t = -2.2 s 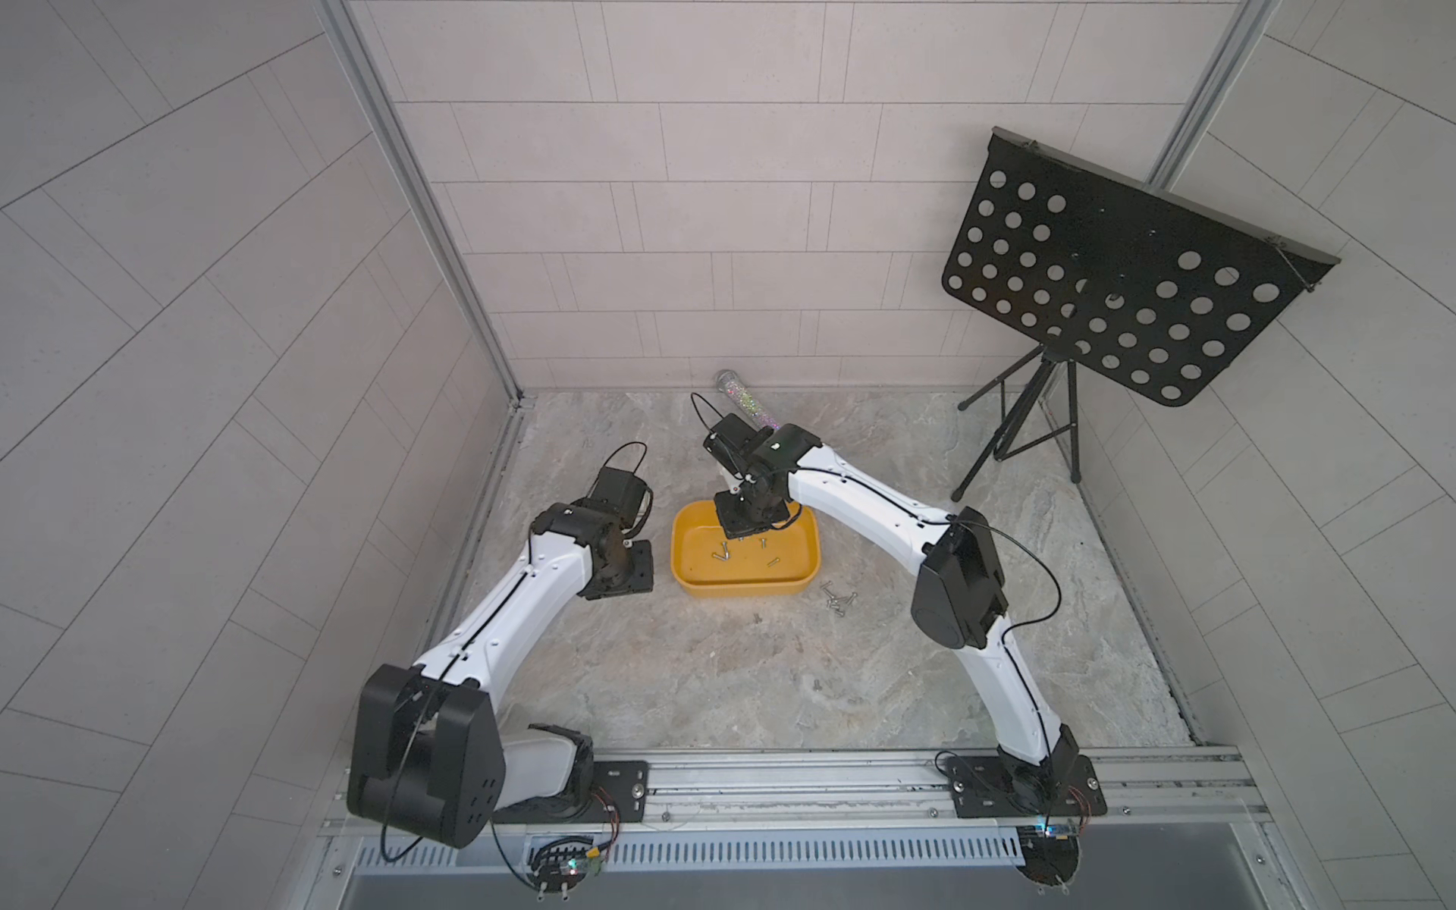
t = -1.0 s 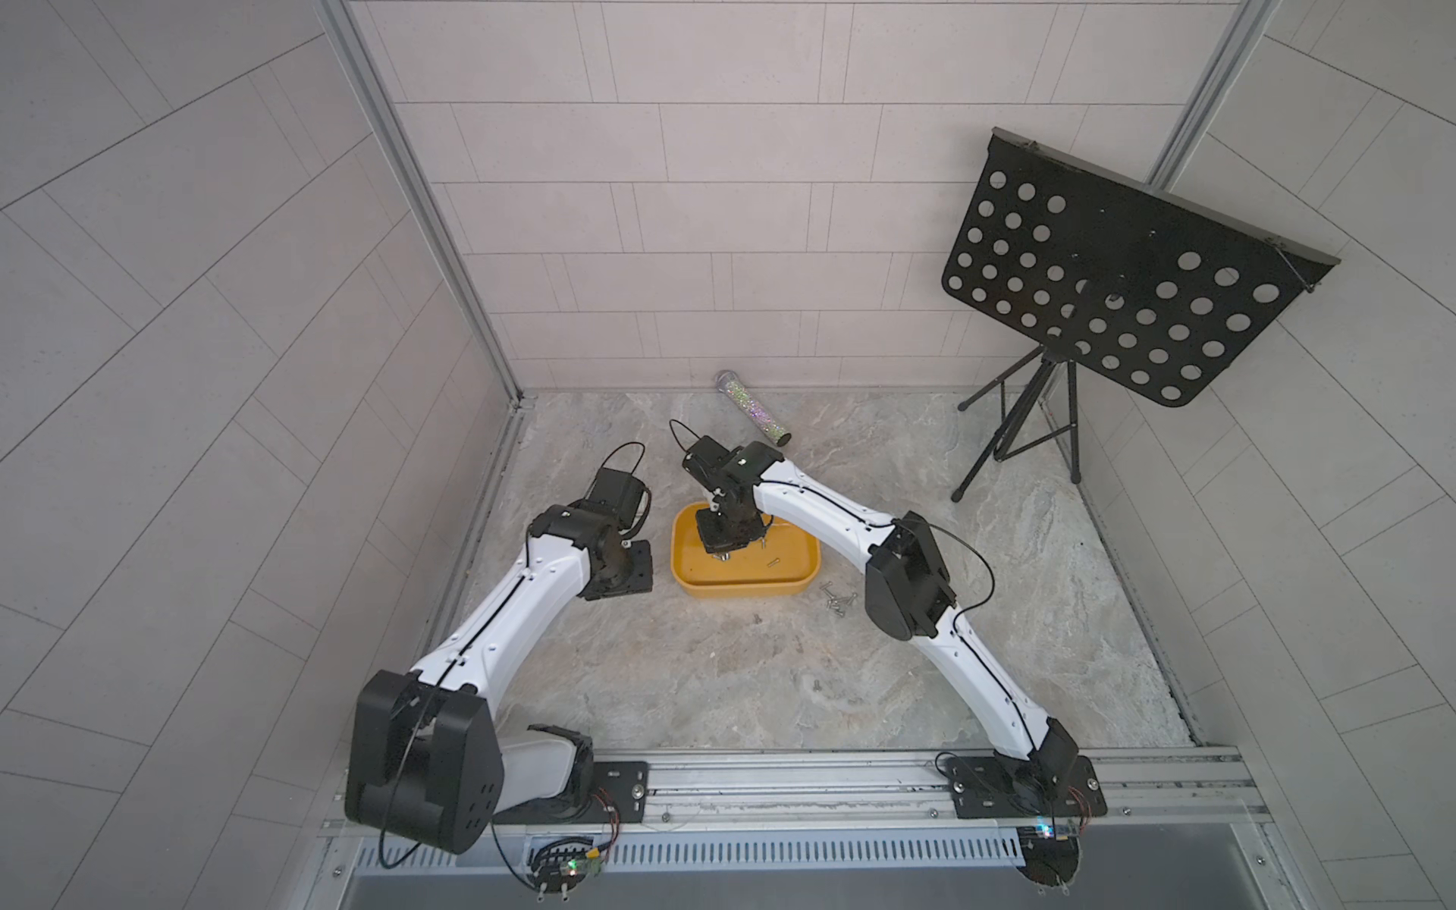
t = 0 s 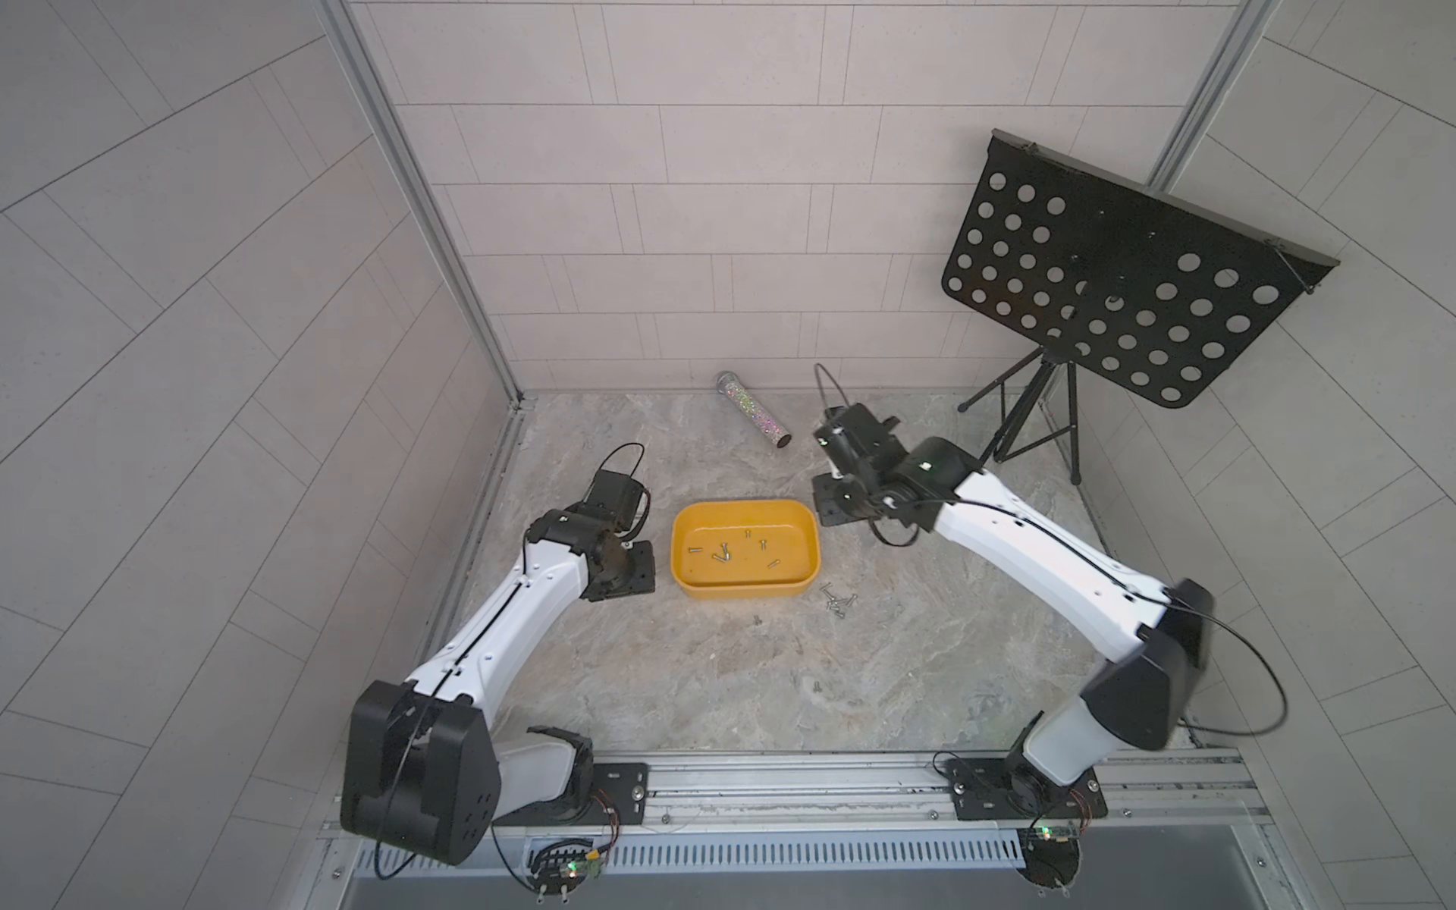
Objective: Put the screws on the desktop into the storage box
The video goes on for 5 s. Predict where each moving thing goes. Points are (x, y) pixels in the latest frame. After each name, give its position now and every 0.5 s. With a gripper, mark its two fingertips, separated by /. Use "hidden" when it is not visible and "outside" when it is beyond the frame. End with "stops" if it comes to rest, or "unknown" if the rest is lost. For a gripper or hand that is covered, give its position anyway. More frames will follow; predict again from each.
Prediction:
left gripper: (628, 587)/(637, 587) (672, 613)/(681, 613) (721, 626)/(730, 626) (745, 630)/(754, 630) (750, 632)/(759, 632) stops
right gripper: (830, 521)/(842, 519) (913, 561)/(924, 560) (925, 568)/(936, 568) stops

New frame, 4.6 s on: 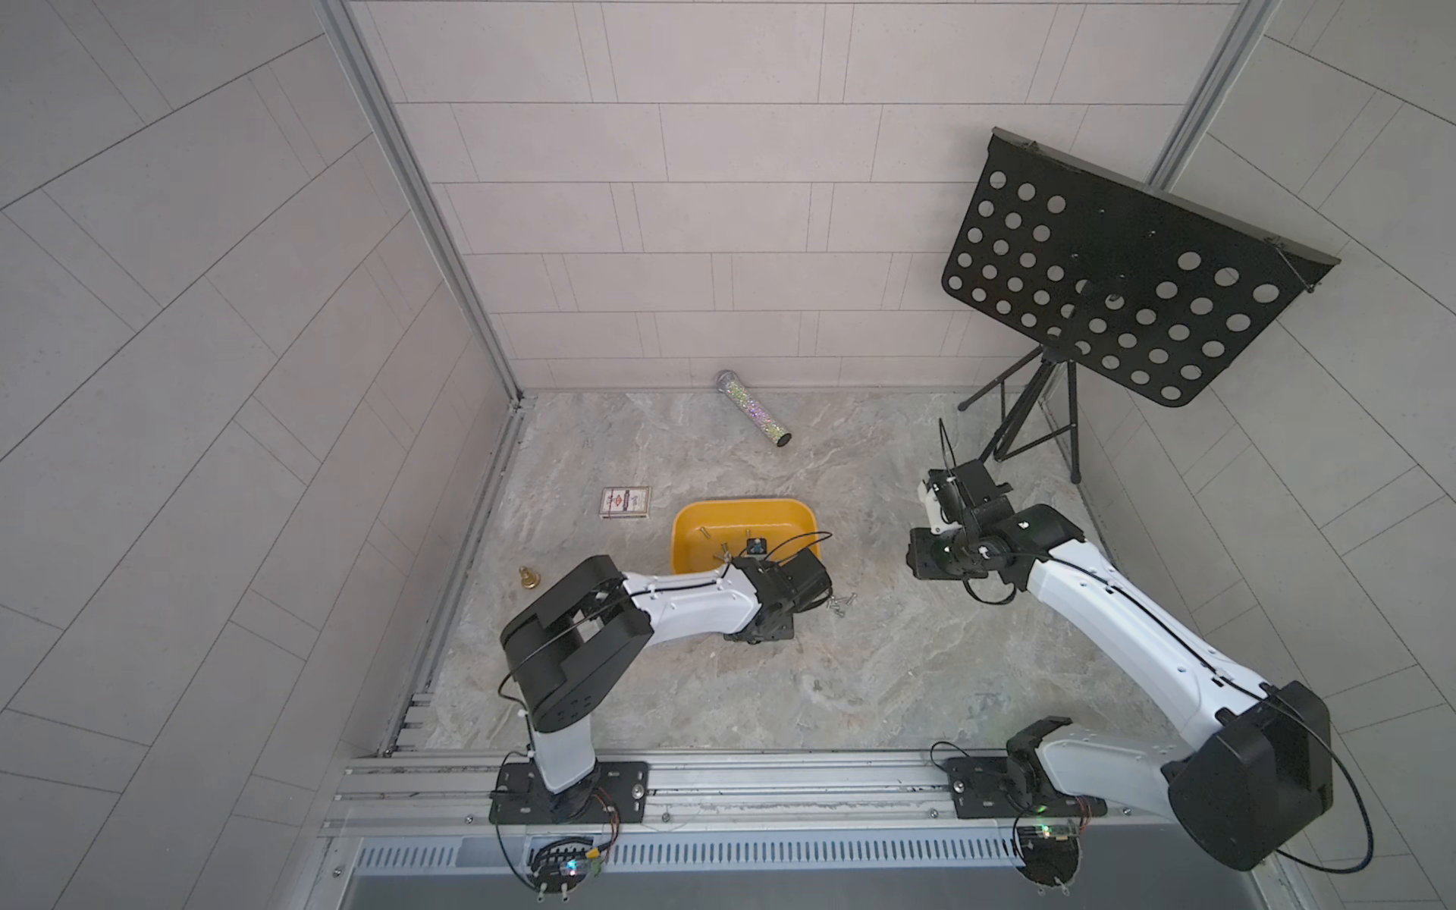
left gripper: (758, 635)/(767, 635) (758, 635)/(766, 635) (760, 639)/(765, 639) (751, 645)/(755, 645) (730, 618)/(734, 618) (723, 568)/(727, 568) (736, 544)/(740, 544) (729, 537)/(735, 537) (723, 534)/(735, 534) (709, 526)/(721, 526) (684, 541)/(698, 541)

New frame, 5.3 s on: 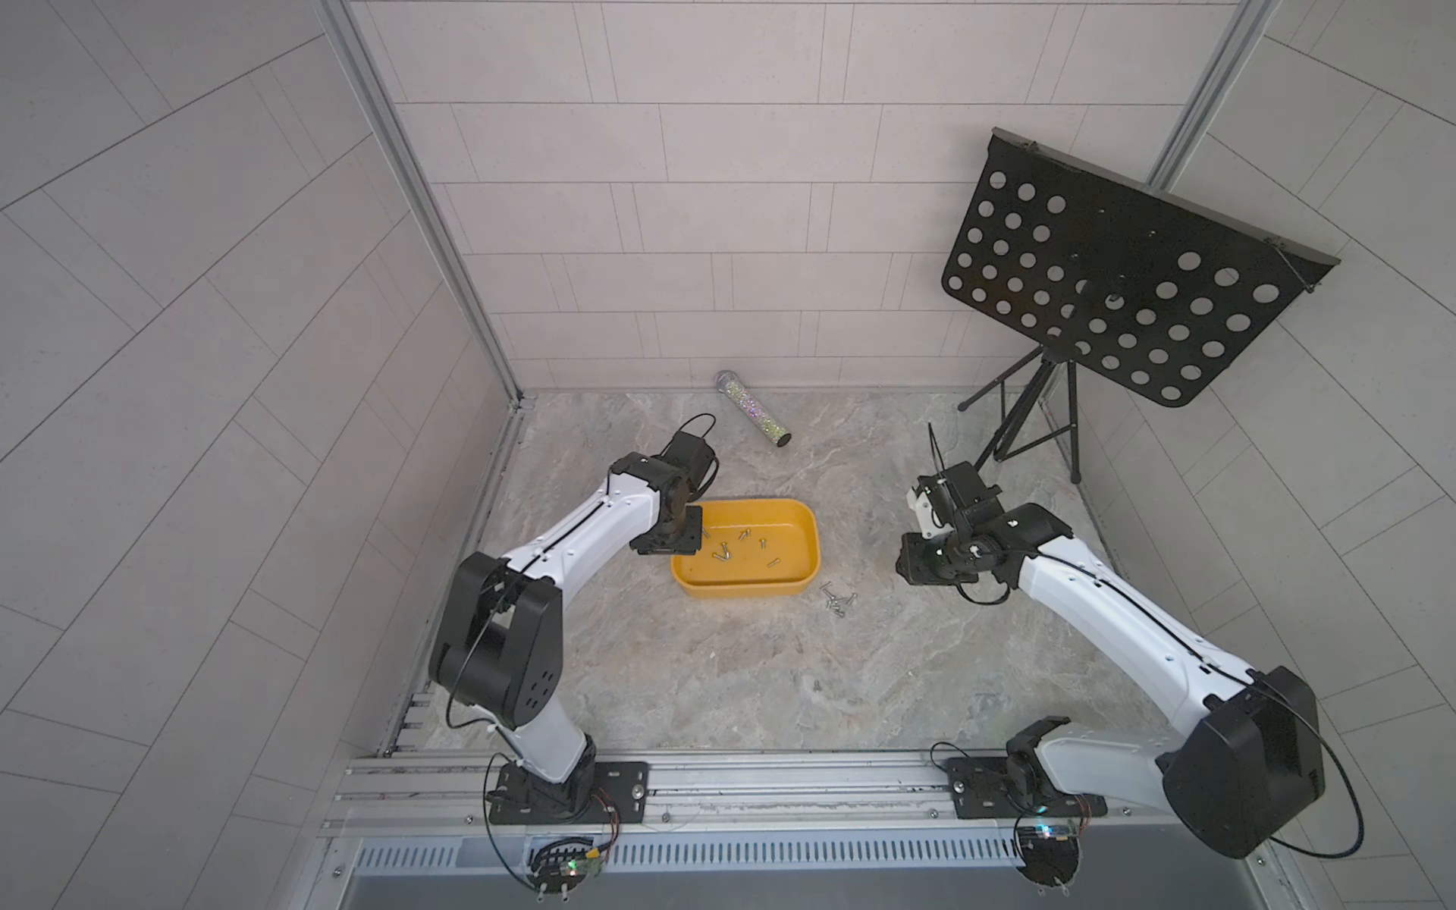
yellow storage box: (746, 546) (746, 546) (762, 516) (776, 496) stops
left gripper: (669, 551)/(685, 551) (676, 555)/(685, 555) (692, 523)/(698, 523) (707, 505)/(714, 505) (703, 505)/(717, 505) (655, 509)/(669, 509) (612, 576)/(626, 576) (619, 593)/(631, 593) stops
right gripper: (910, 578)/(921, 578) (910, 578)/(921, 578) (910, 578)/(921, 578) (908, 578)/(919, 578) (908, 578)/(919, 578) (895, 613)/(906, 613) (854, 677)/(865, 675) (815, 689)/(827, 687) (806, 691)/(817, 689) (809, 694)/(816, 692) (807, 637)/(811, 635)

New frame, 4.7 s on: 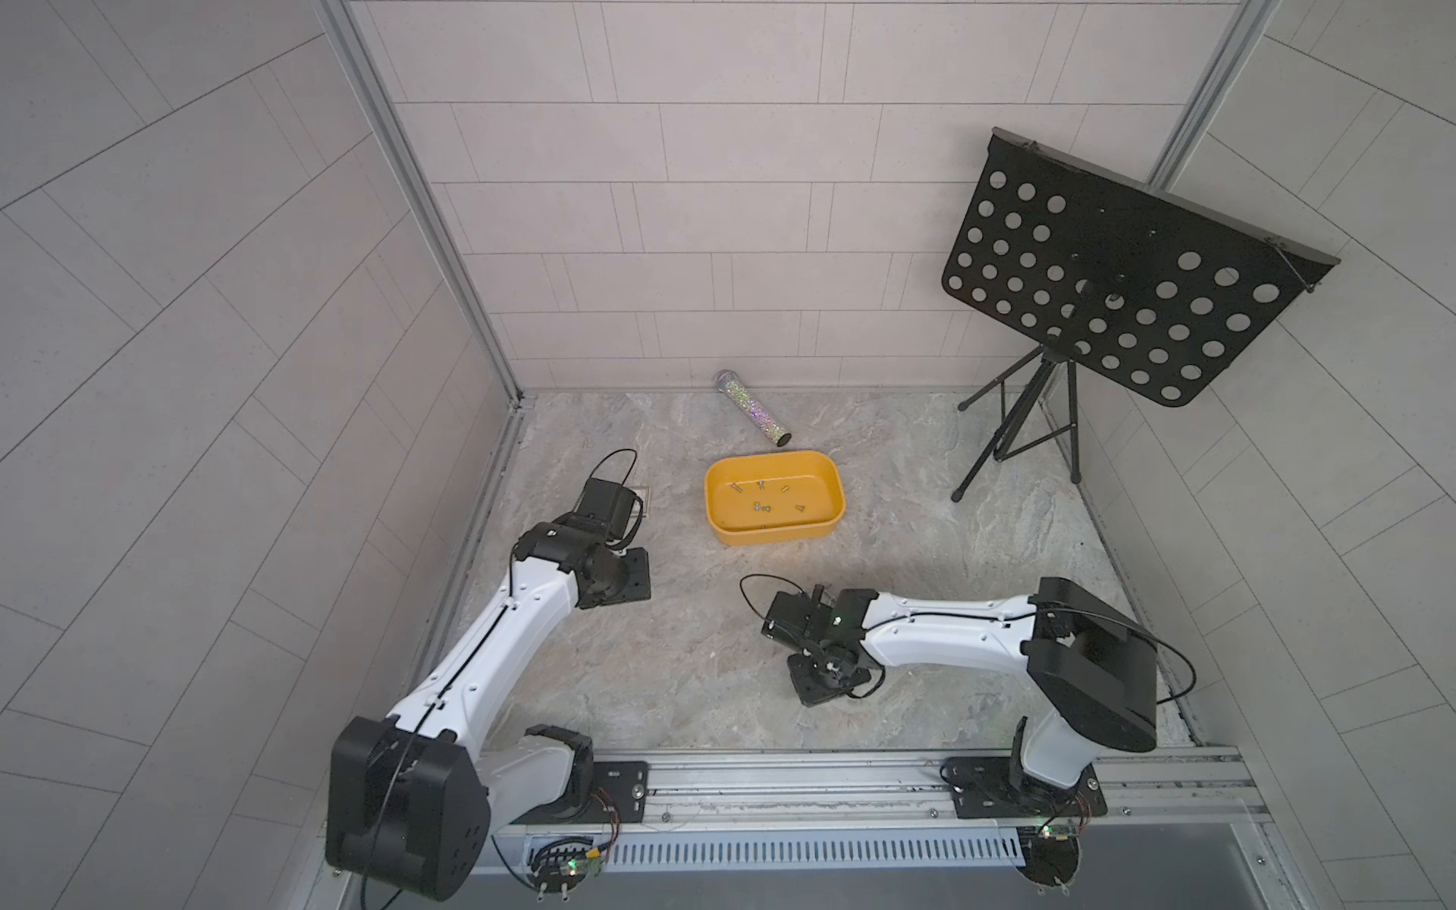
left gripper: (621, 594)/(632, 594) (621, 594)/(632, 594) (622, 594)/(633, 594) (623, 594)/(635, 594) (623, 594)/(635, 594) (626, 594)/(637, 594) (626, 594)/(637, 594) (643, 602)/(654, 602) (707, 606)/(719, 610) (761, 607)/(772, 612) (784, 602)/(796, 607)
right gripper: (810, 694)/(814, 692) (804, 600)/(809, 597) (794, 523)/(799, 520) (778, 491)/(783, 489) (787, 487)/(792, 485) (783, 491)/(794, 489) (810, 485)/(822, 483) (886, 525)/(898, 525) (925, 553)/(937, 554) (940, 560)/(951, 562) (940, 560)/(951, 562)

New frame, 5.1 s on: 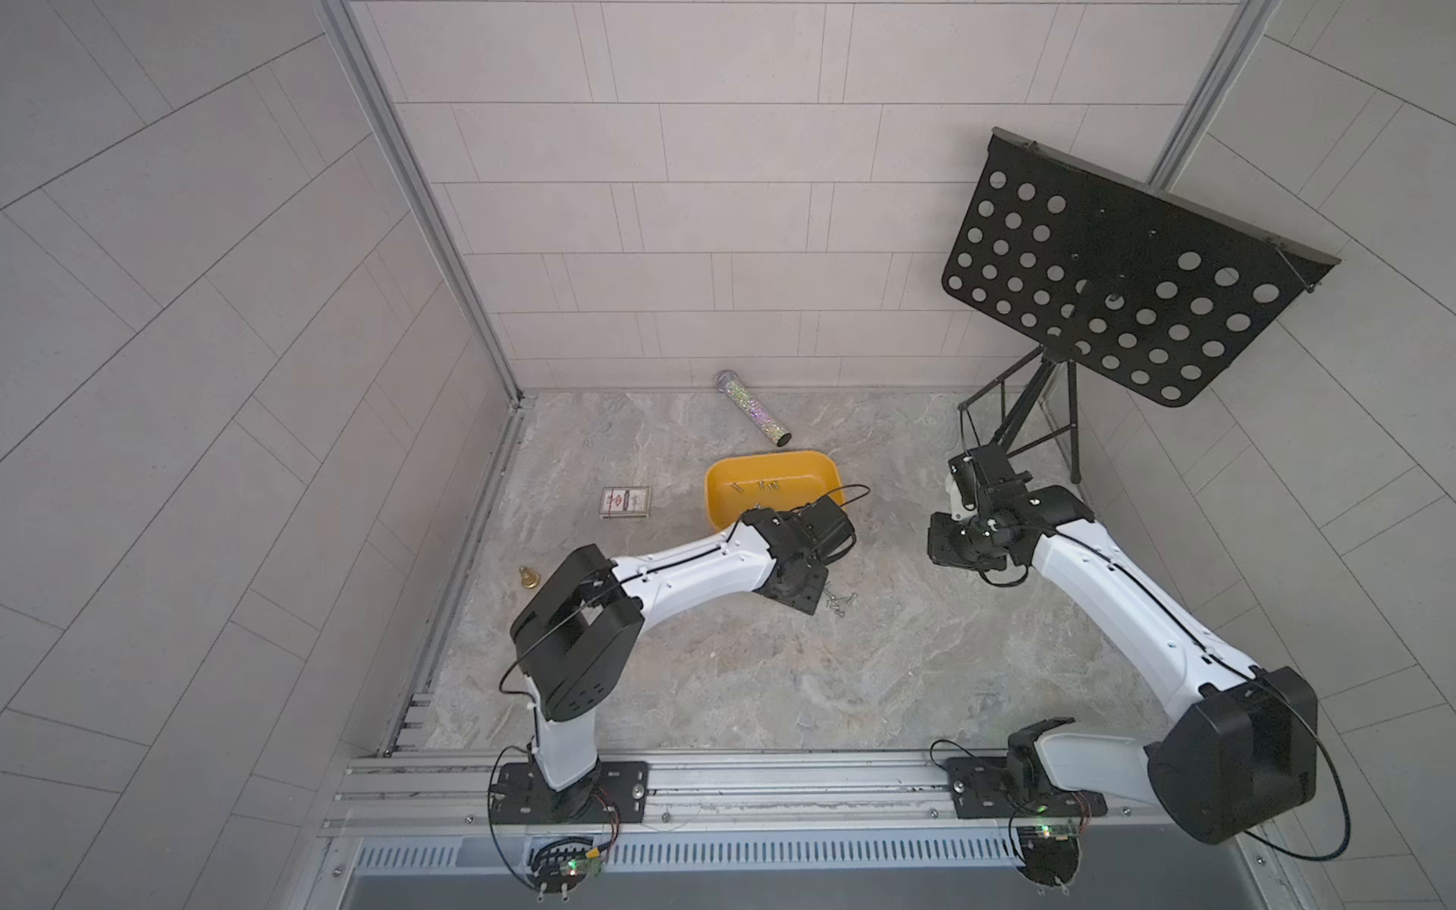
left gripper: (787, 601)/(798, 605) (798, 598)/(808, 603) (810, 594)/(819, 598) (819, 590)/(828, 595) (823, 589)/(832, 594) (825, 591)/(833, 595) (826, 593)/(831, 596) (815, 576)/(820, 579) (797, 547)/(802, 549) (779, 518)/(784, 520) (778, 517)/(782, 520)

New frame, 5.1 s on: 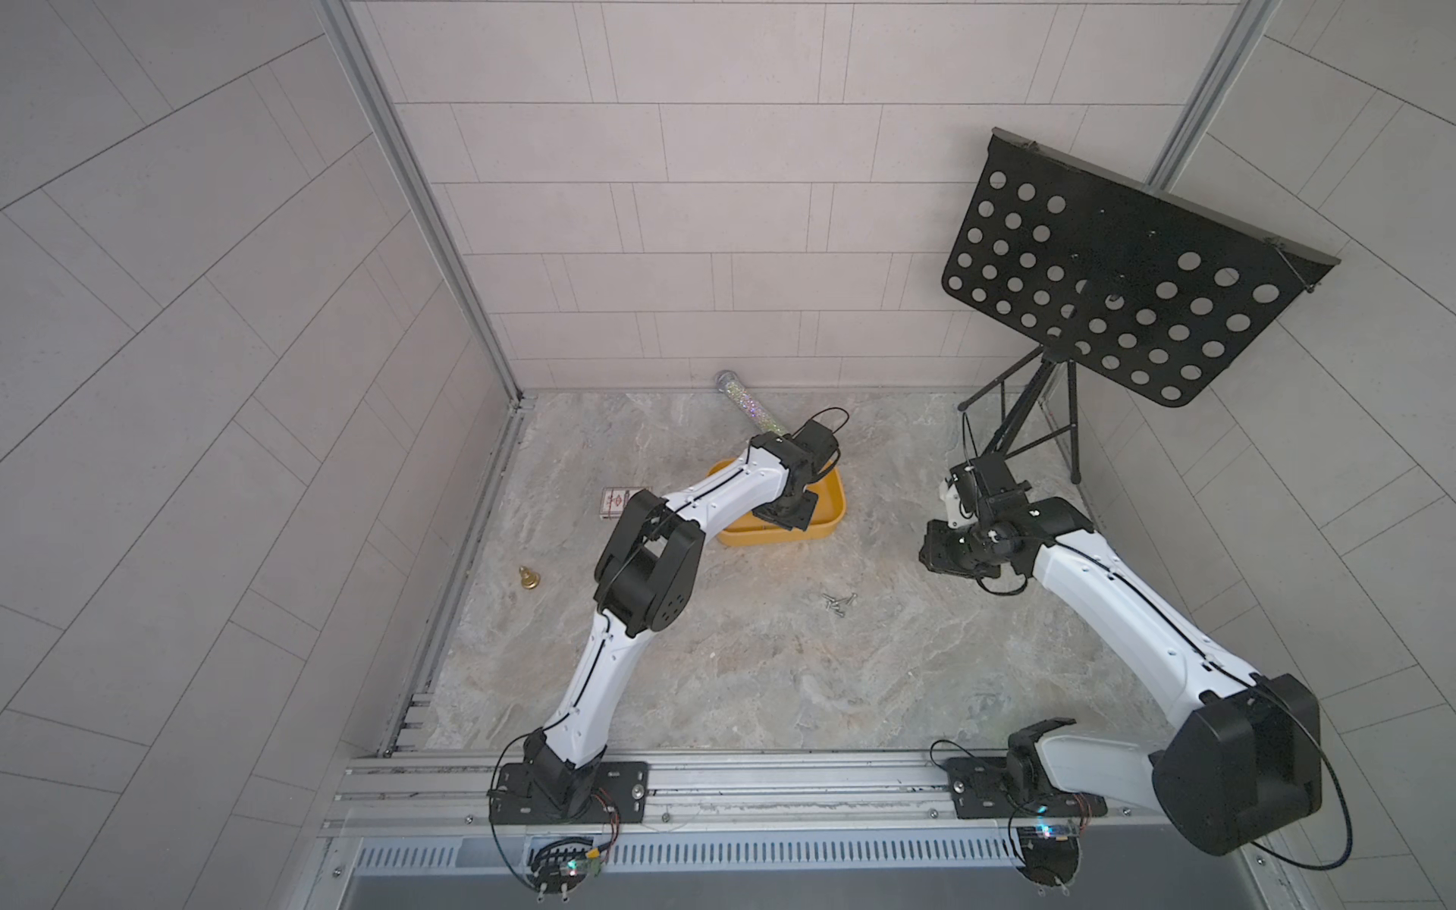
left gripper: (778, 519)/(783, 521) (767, 511)/(776, 515) (724, 512)/(733, 516) (648, 563)/(657, 566) (637, 577)/(646, 579) stops
right gripper: (931, 566)/(942, 569) (926, 570)/(937, 572) (911, 584)/(922, 586) (881, 594)/(892, 596) (858, 592)/(870, 595) (847, 592)/(858, 595) (844, 594)/(853, 596) (849, 592)/(853, 592) (855, 568)/(860, 568) (839, 529)/(844, 529) (807, 497)/(812, 497)

